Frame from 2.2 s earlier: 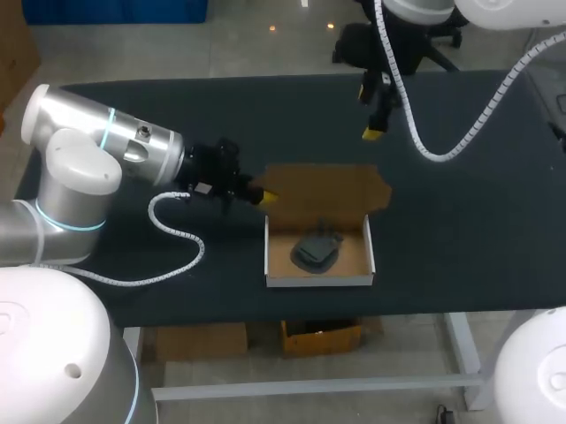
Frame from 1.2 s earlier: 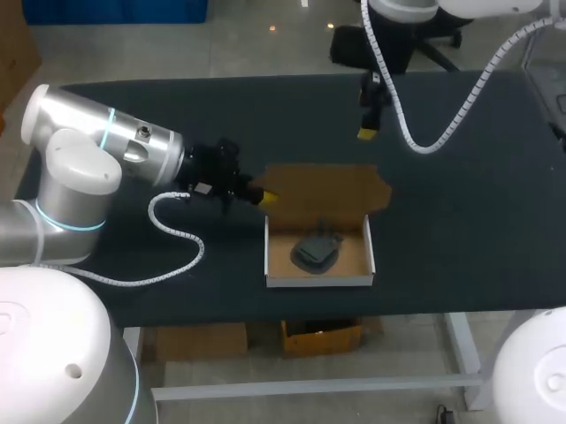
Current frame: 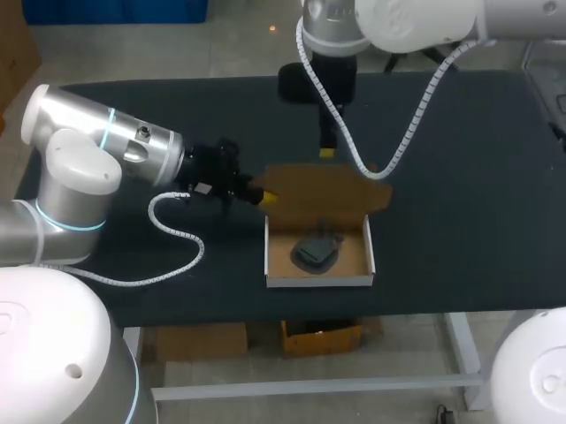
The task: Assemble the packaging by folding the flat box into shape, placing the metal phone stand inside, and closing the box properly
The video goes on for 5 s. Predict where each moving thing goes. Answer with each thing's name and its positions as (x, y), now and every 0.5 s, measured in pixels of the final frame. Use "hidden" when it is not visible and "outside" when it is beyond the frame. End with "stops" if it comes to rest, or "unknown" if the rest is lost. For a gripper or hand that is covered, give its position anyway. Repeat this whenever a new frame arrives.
robot's right gripper: (326, 143) (319, 150) (323, 158) (326, 165) (326, 168) (324, 170) (321, 170) (320, 170) (317, 170) (322, 150) (333, 135)

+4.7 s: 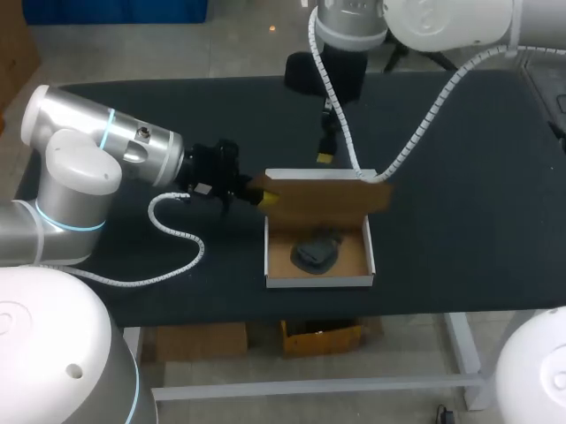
white cardboard box: (319, 228) (319, 228) (317, 228) (317, 234) (317, 240) (317, 242) (316, 245) (316, 247) (314, 250) stops
robot's left gripper: (271, 194) (271, 194) (271, 194) (269, 200) (267, 206) (267, 209) (267, 210) (267, 213) (267, 215) (266, 218) (267, 220)
robot's right gripper: (327, 139) (335, 137) (339, 140) (347, 145) (359, 161) (358, 161) (364, 167) (376, 183) (368, 184) (370, 196) (369, 204)

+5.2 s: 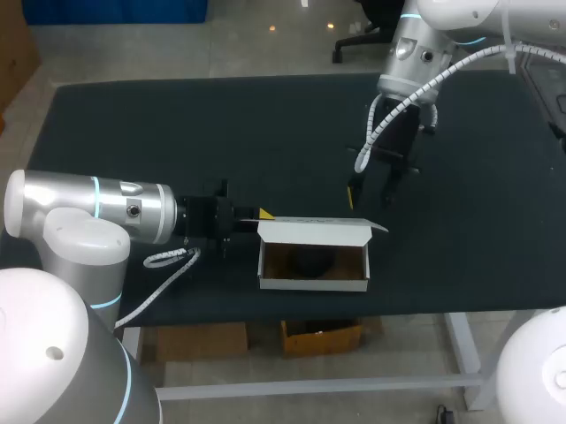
robot's left gripper: (267, 221) (267, 224) (263, 225) (245, 232) (218, 237) (202, 223) (199, 219) (200, 213) (213, 191) (220, 192) (232, 206)
robot's right gripper: (370, 207) (369, 216) (370, 220) (372, 223) (371, 227) (369, 232) (369, 234) (374, 239) (374, 244) (372, 246) (372, 250)

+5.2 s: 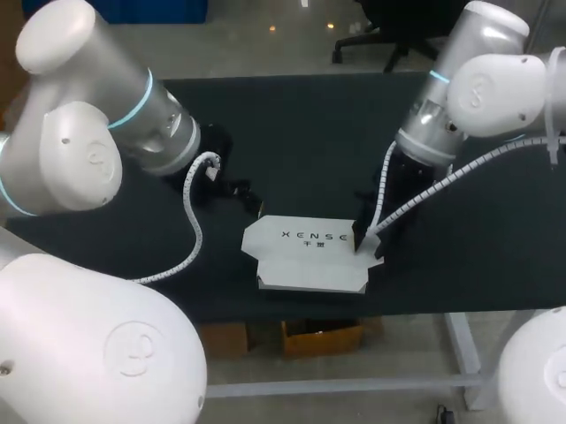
robot's left gripper: (234, 206) (239, 206) (259, 227) (262, 225) (262, 224) (261, 233) (263, 237) (263, 241) stops

